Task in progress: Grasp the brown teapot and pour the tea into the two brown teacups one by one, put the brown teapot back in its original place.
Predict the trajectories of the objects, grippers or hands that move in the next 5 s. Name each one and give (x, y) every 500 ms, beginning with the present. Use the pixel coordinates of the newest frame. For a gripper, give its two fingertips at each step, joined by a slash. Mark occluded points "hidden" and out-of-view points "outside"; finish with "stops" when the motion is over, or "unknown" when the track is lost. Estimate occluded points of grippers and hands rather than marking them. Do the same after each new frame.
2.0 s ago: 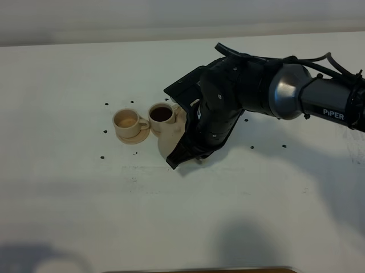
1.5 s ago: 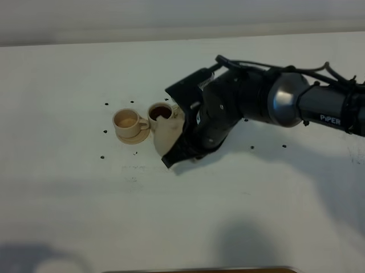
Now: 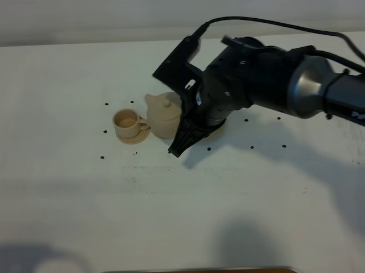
brown teapot: (167, 116) (160, 114) (153, 107) (152, 97) (151, 85) (145, 79) (144, 78) (140, 72) (137, 71) (136, 76) (138, 81)
black robot gripper: (185, 123)/(190, 118) (180, 118)/(184, 112) (175, 109)/(178, 103) (175, 98)/(176, 92) (175, 85)/(175, 78) (169, 78)/(169, 72) (168, 76)/(167, 69) (164, 69)/(163, 63) (161, 67)/(159, 60) (159, 69)/(156, 63) (159, 71)/(156, 65)

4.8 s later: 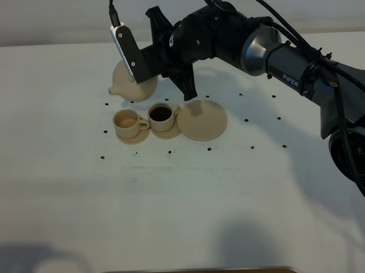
brown teapot: (135, 80) (141, 83) (146, 86) (148, 85) (147, 87) (148, 90) stops
black robot gripper: (158, 71)/(155, 65) (162, 72)/(158, 66) (165, 72)/(161, 66) (165, 71)/(161, 66) (164, 73)/(160, 68) (164, 75)/(160, 70) (165, 75)/(161, 70) (163, 75)/(158, 70) stops

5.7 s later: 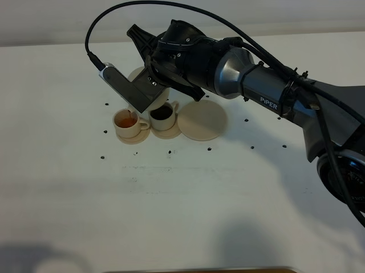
brown teapot: (147, 89) (147, 85) (147, 82) (147, 82) (146, 83) (145, 83) (142, 84) stops
black robot gripper: (160, 73)/(155, 69) (159, 69)/(154, 64) (159, 66)/(154, 62) (158, 66)/(154, 62) (157, 66)/(153, 62) (155, 67)/(150, 63) (152, 67)/(147, 63) (151, 66)/(146, 62) stops

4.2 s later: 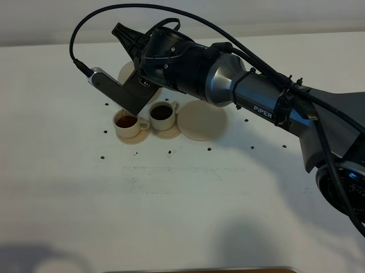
brown teapot: (140, 82) (140, 83) (141, 83) (142, 82) (140, 85) (139, 86) (138, 86) (138, 86) (137, 86) (135, 87) (130, 90)
black robot gripper: (149, 65)/(144, 61) (149, 66)/(144, 62) (149, 66)/(144, 62) (150, 65)/(145, 61) (147, 67)/(142, 64) (146, 68)/(141, 65) (145, 69)/(140, 65) (145, 69)/(139, 65) (143, 68)/(138, 65) (142, 69)/(136, 66) (139, 72)/(134, 69)

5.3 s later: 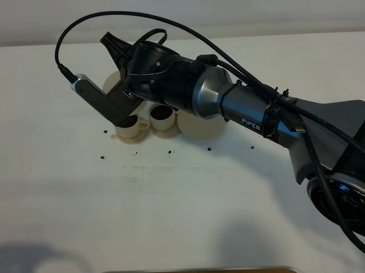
brown teapot: (125, 93) (114, 89) (110, 101) (119, 133) (129, 143) (144, 139) (167, 115) (189, 92) (199, 92) (199, 105) (200, 110)
black robot gripper: (138, 76)/(133, 72) (134, 82)/(133, 76) (131, 106)/(135, 100) (139, 142)/(143, 136) (146, 155)/(152, 150) (160, 153)/(166, 148) (181, 130)/(187, 127) (203, 108)/(209, 105) (212, 108)/(218, 106) (212, 121)/(218, 118) (212, 126)/(218, 123)

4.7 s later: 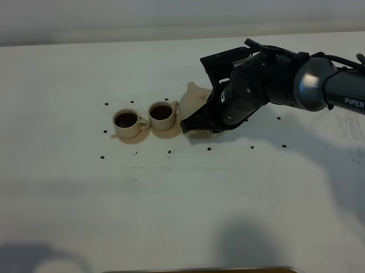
brown teapot: (200, 108) (200, 111) (200, 113) (201, 114) stops
black robot gripper: (212, 124)/(218, 121) (212, 127)/(218, 124) (213, 129)/(219, 126) (211, 131)/(222, 126) (210, 135)/(232, 128) (235, 107)/(260, 100) (316, 82)/(345, 78) outside outside outside outside

